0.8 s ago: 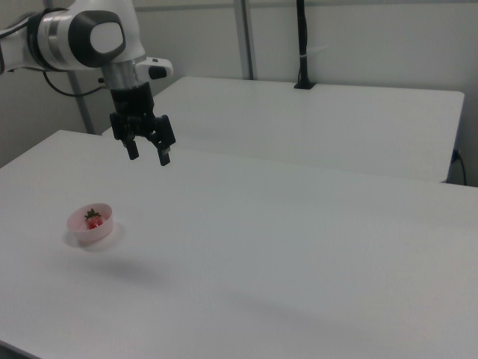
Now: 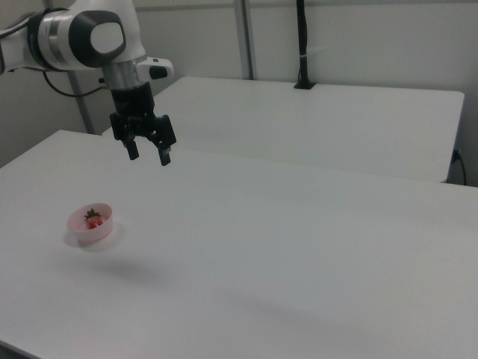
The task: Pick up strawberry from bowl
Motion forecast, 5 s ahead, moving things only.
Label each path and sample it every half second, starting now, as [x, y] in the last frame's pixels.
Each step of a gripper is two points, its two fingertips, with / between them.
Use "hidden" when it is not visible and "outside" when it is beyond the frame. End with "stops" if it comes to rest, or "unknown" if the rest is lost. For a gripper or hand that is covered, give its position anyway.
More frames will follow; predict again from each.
red strawberry: [94, 221] [94, 221] [95, 220] [95, 220] [95, 220] [92, 219] [88, 219] [94, 175] [123, 183] [159, 207] [195, 230]
gripper: [166, 164]/[137, 159] [136, 164]/[106, 163] [110, 185]/[78, 190] [109, 204]/[76, 212] [109, 220]/[78, 229] [102, 225]/[82, 231] [99, 223]/[85, 227] [96, 178]/[81, 181] [170, 169]/[155, 170] [203, 213]/[189, 212] [210, 237]/[190, 236]

